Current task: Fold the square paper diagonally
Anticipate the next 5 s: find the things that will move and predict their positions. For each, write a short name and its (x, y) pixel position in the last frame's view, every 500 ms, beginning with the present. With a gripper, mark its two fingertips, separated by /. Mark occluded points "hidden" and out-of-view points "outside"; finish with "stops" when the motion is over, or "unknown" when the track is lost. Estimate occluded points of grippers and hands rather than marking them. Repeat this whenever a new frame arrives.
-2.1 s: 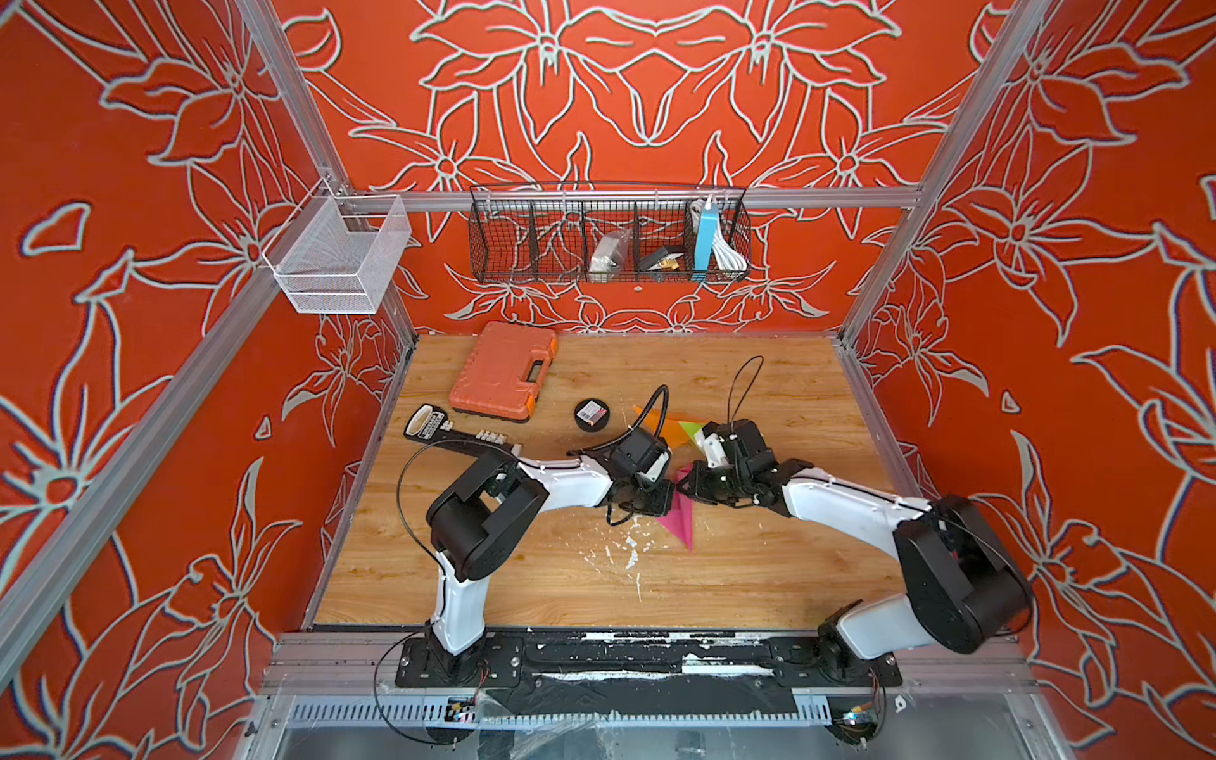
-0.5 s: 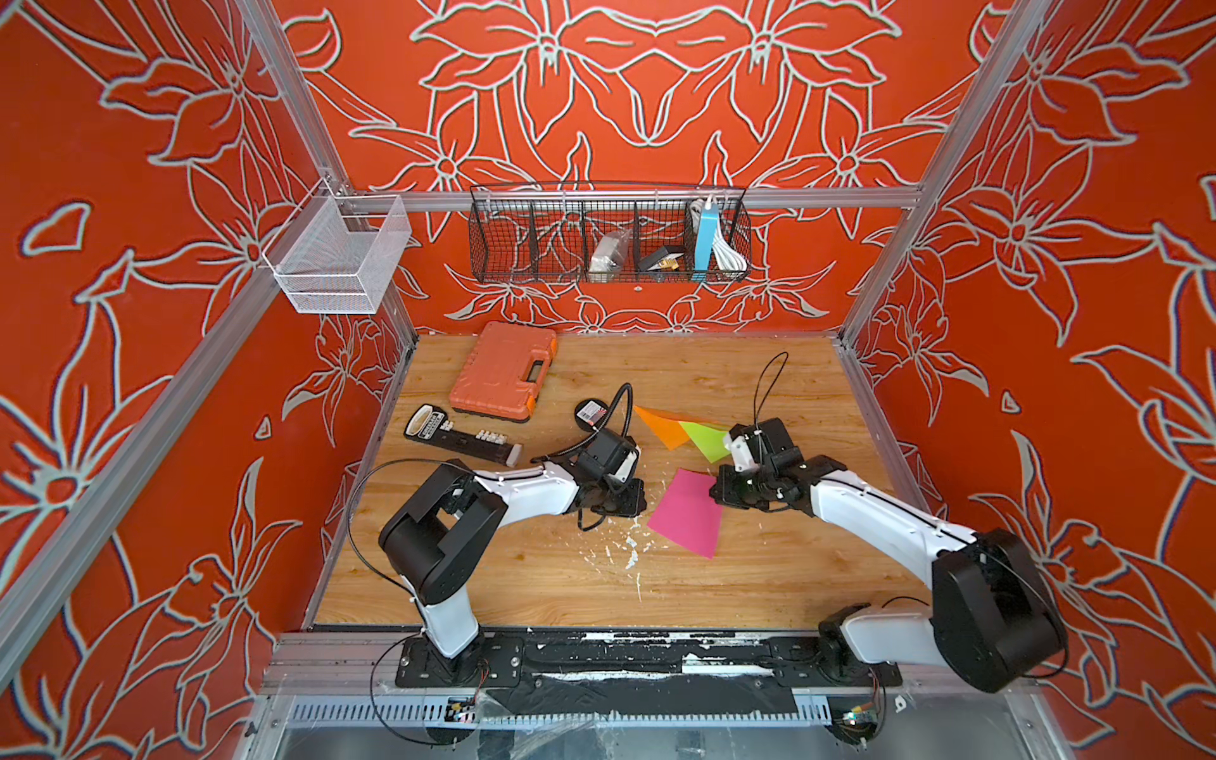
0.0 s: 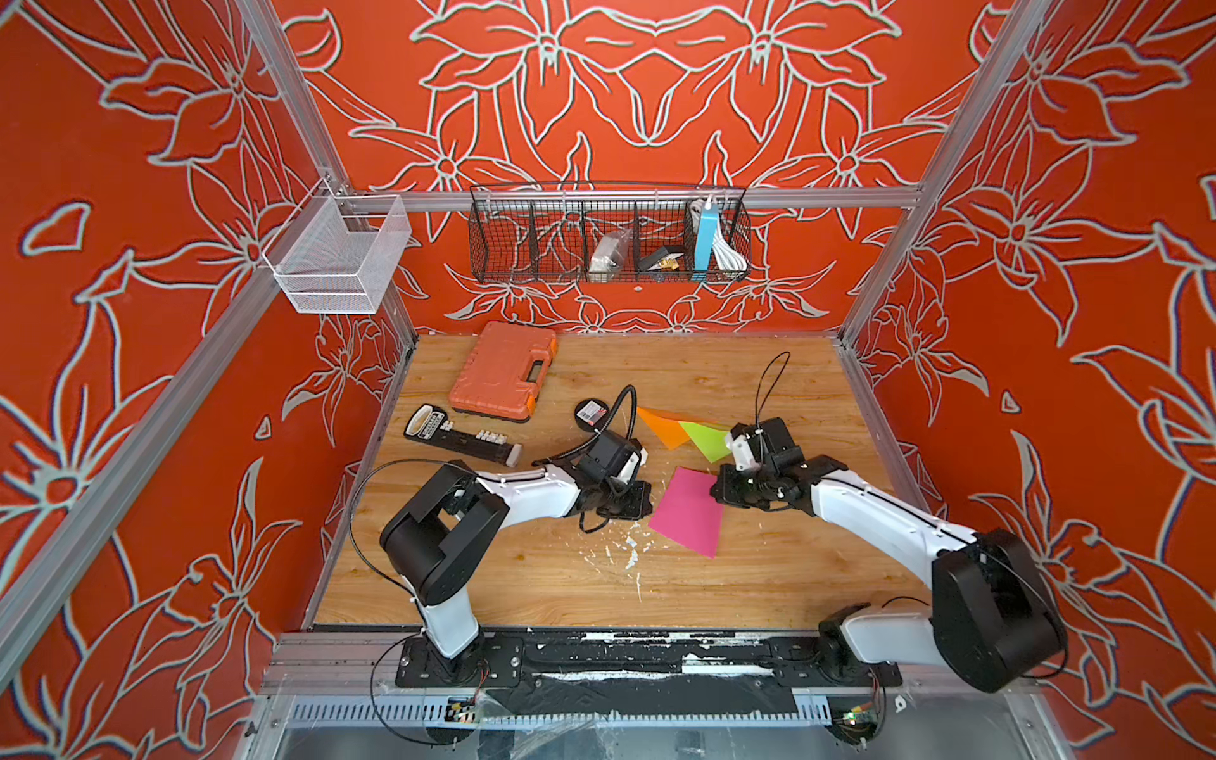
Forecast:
robot's right gripper: (712, 491)/(712, 492) (712, 491)/(712, 491) (698, 494)/(698, 494) (679, 501)/(679, 501) stops

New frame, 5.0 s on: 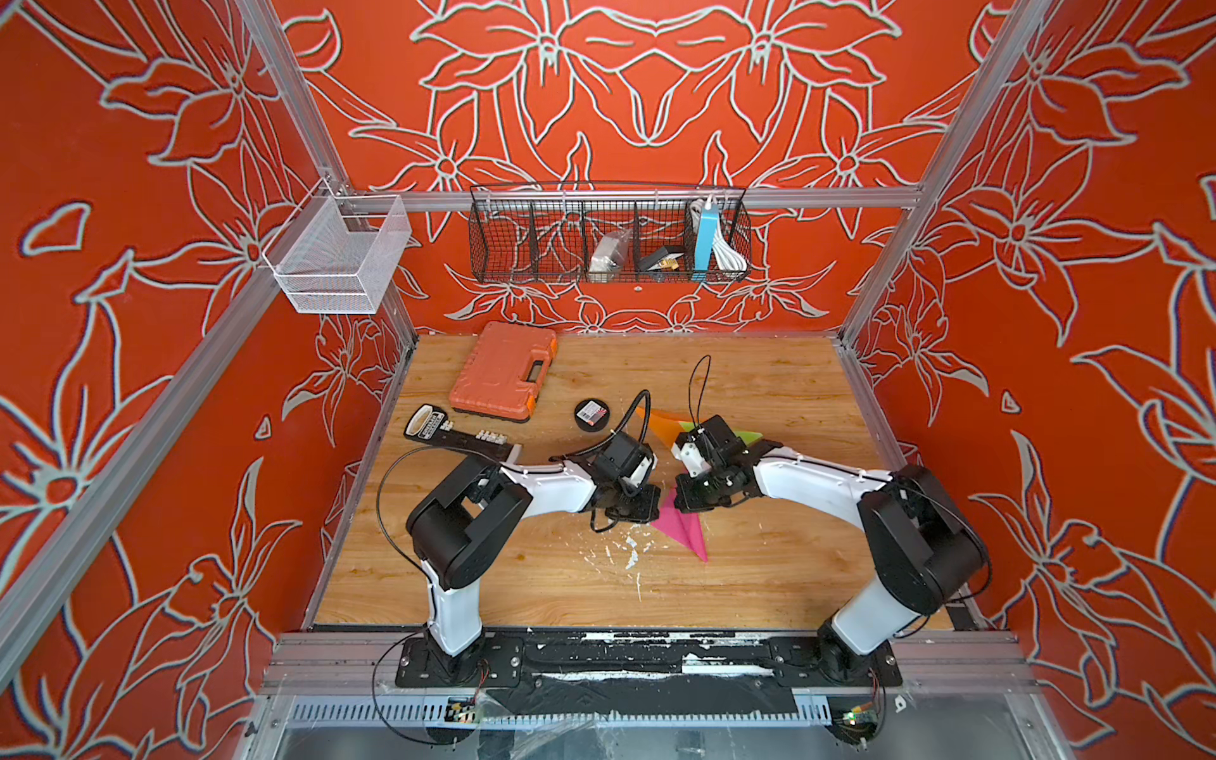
robot's right gripper: (675, 505)/(675, 505) (671, 506)/(671, 506) (665, 509)/(674, 508) (660, 510)/(679, 508) (669, 514)/(678, 513) (677, 511)/(693, 509) (698, 520)/(731, 520) (718, 520)/(750, 529) (720, 508)/(736, 516) (710, 499)/(730, 510) (697, 489)/(717, 501)

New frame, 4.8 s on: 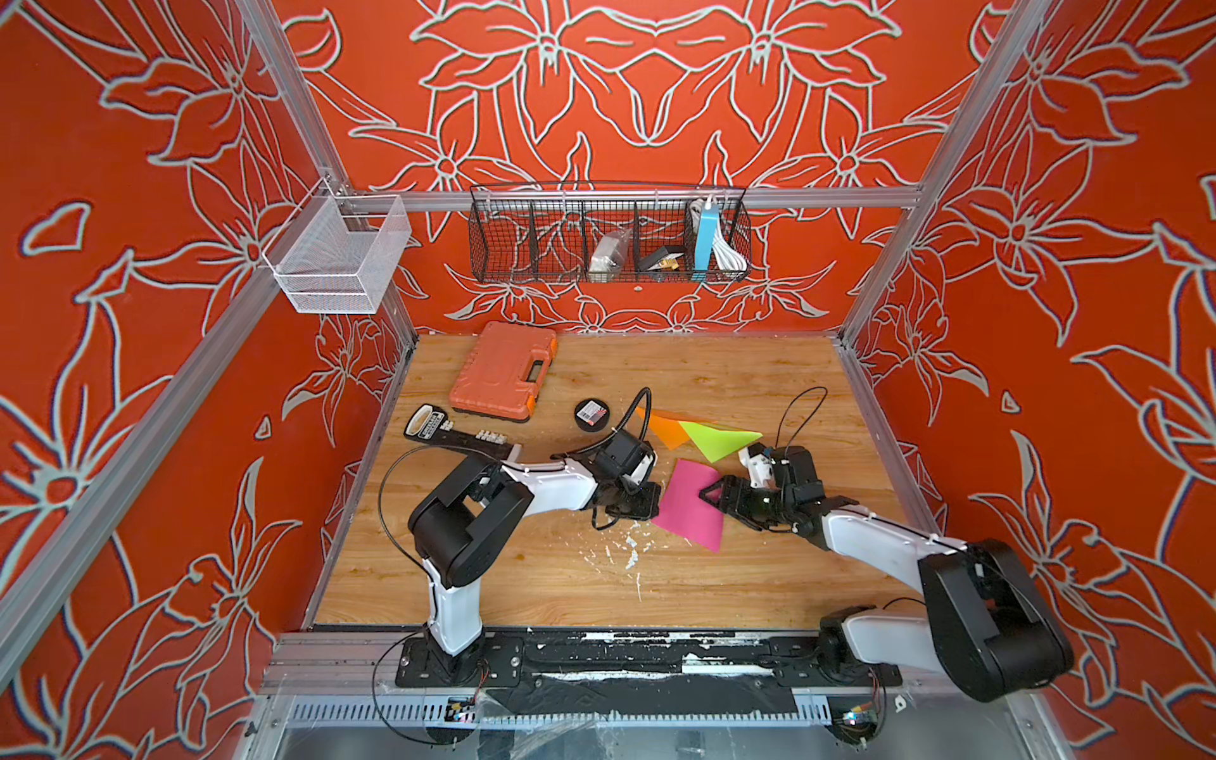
robot's right gripper: (701, 494)/(723, 506) (695, 485)/(715, 495) (701, 485)/(724, 495) (714, 491)/(730, 497) (721, 507)/(730, 510) (726, 506)/(726, 506) (727, 507)/(727, 507) (729, 508)/(729, 508) (701, 508)/(701, 508) (684, 509)/(684, 509) (676, 513)/(679, 514)

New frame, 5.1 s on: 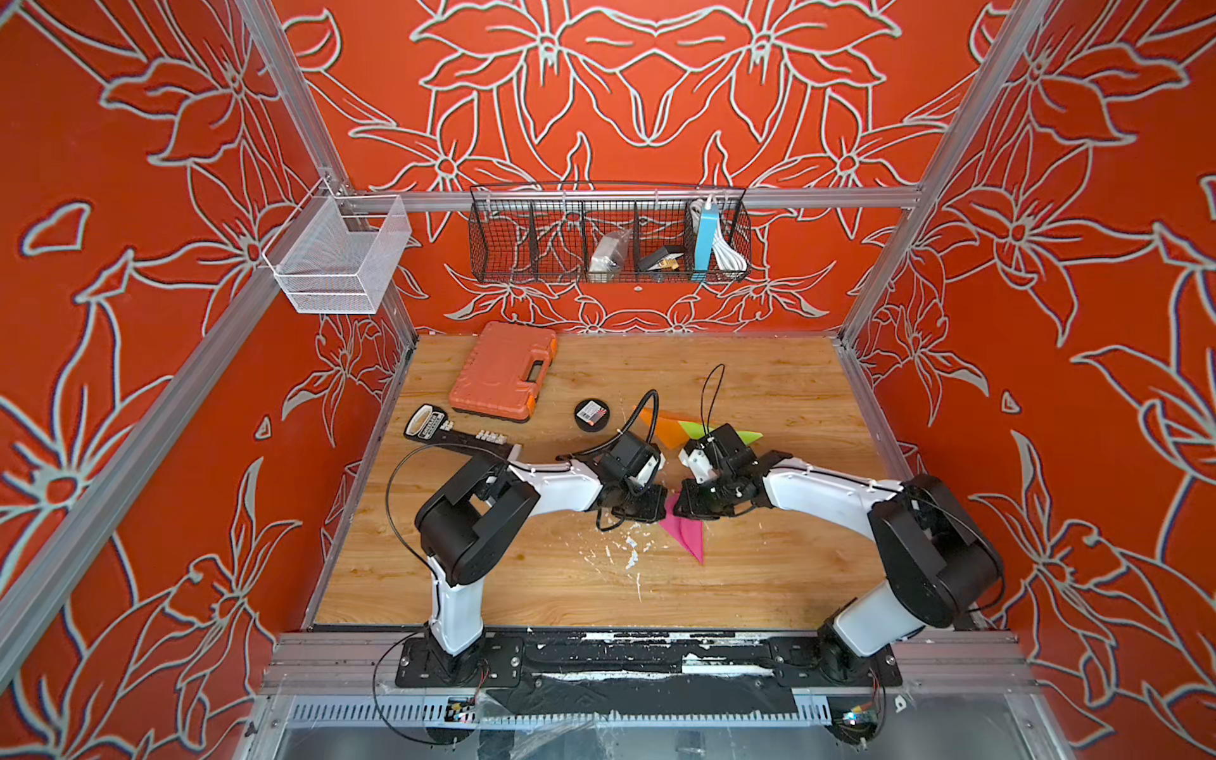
robot's right gripper: (673, 512)/(680, 512) (671, 515)/(685, 516) (687, 503)/(715, 504) (718, 521)/(756, 528) (712, 505)/(743, 519) (692, 502)/(717, 516) (679, 493)/(703, 506) (691, 492)/(709, 502) (701, 502)/(718, 510) (717, 503)/(726, 506) (728, 507)/(728, 507)

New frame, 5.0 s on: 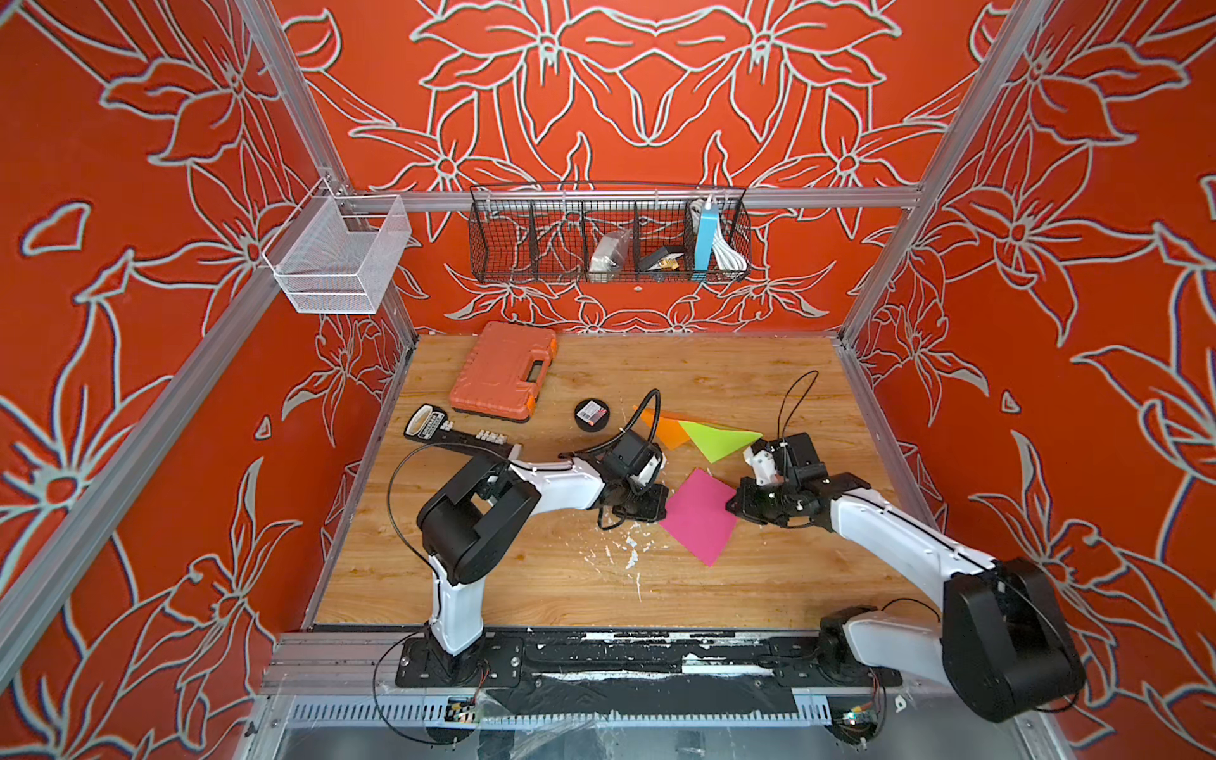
robot's right gripper: (728, 507)/(728, 507) (729, 507)/(730, 507) (710, 509)/(710, 509) (693, 510)/(693, 510) (689, 510)/(689, 511) (684, 509)/(684, 509) (683, 508)/(684, 508) (677, 506)/(677, 506) (678, 514)/(678, 514) stops

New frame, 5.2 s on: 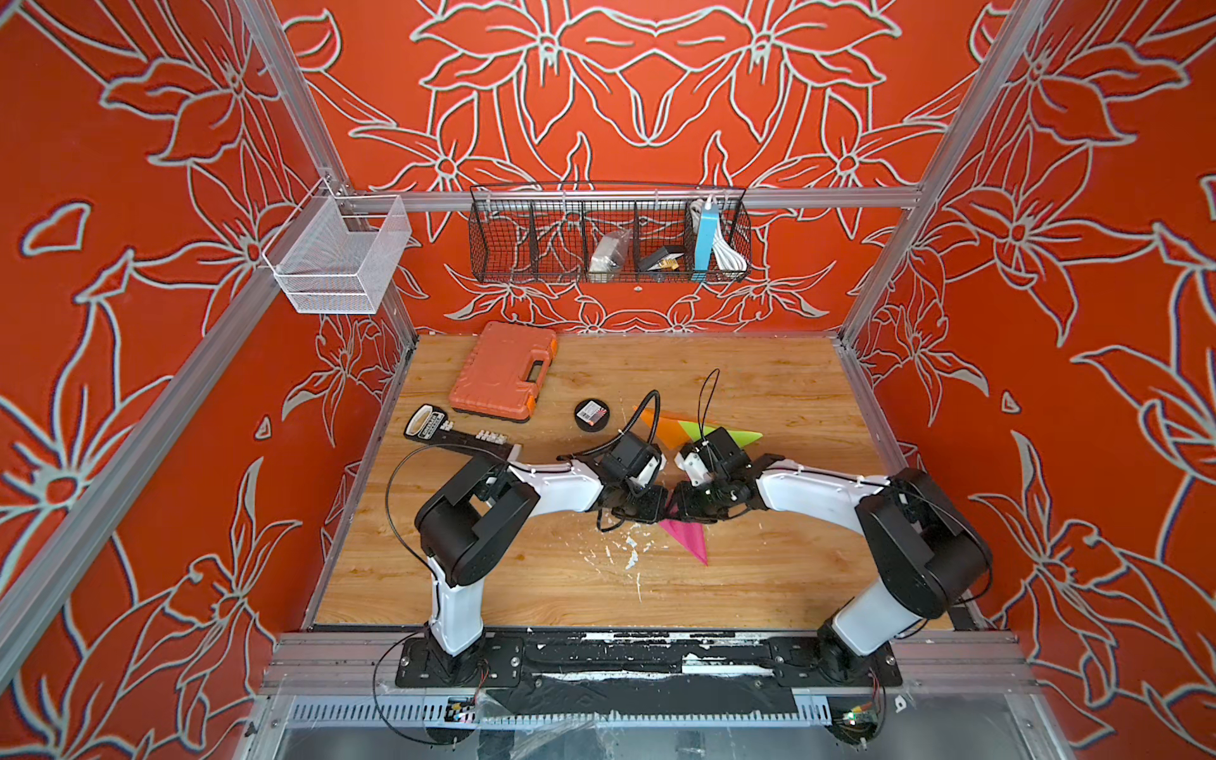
robot's right gripper: (666, 514)/(679, 516) (665, 515)/(676, 516) (671, 518)/(673, 518) (671, 516)/(672, 516) (671, 516)/(672, 516) (672, 516)/(672, 516) (684, 494)/(698, 496) (686, 510)/(705, 516) (679, 508)/(692, 514) (678, 505)/(686, 510) (677, 506)/(679, 507)

